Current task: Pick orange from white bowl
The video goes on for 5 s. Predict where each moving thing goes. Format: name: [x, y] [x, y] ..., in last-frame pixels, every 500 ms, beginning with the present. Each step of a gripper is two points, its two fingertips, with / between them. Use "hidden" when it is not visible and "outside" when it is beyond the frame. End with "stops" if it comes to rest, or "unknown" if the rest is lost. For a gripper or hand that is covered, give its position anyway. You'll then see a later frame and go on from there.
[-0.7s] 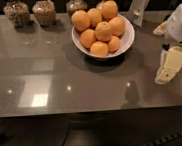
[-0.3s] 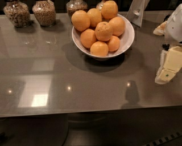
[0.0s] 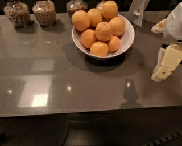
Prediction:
white robot gripper with cream fingers: [152, 30]/[153, 79] [147, 25]/[146, 72] [139, 20]/[137, 64] [130, 13]/[127, 55] [120, 7]/[117, 46] [110, 9]/[112, 43] [102, 13]/[107, 41] [99, 17]/[106, 41] [96, 18]/[106, 40] [96, 19]/[106, 41] [98, 21]/[108, 41]

